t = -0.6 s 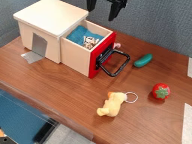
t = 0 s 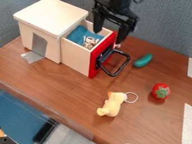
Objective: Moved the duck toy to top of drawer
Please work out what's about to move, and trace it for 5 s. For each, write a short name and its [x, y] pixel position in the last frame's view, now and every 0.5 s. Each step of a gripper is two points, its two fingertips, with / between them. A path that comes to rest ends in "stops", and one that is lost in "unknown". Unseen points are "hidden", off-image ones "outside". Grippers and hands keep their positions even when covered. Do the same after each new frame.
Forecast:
yellow plush duck: [113, 104] [113, 104] [113, 104] [111, 101] [109, 96] [107, 91] [107, 90] [107, 90] [107, 90] [106, 90] [111, 86]
black robot gripper: [96, 32]/[118, 43] [96, 60]/[117, 75] [96, 89]/[115, 106] [98, 96]/[113, 111] [100, 89]/[110, 98] [102, 82]/[107, 86] [108, 68]/[112, 69] [103, 74]/[117, 85] [94, 83]/[111, 99] [95, 90]/[107, 101] [102, 90]/[111, 98]

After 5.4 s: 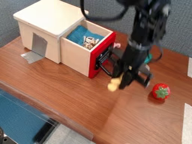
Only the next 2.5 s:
yellow plush duck: [121, 78] [104, 28] [71, 1] [54, 6] [49, 8] [52, 11]
black robot gripper: [113, 82]/[121, 89] [98, 31]/[107, 36] outside [45, 11]/[53, 14] [40, 12]/[55, 17] [40, 5]/[60, 10]

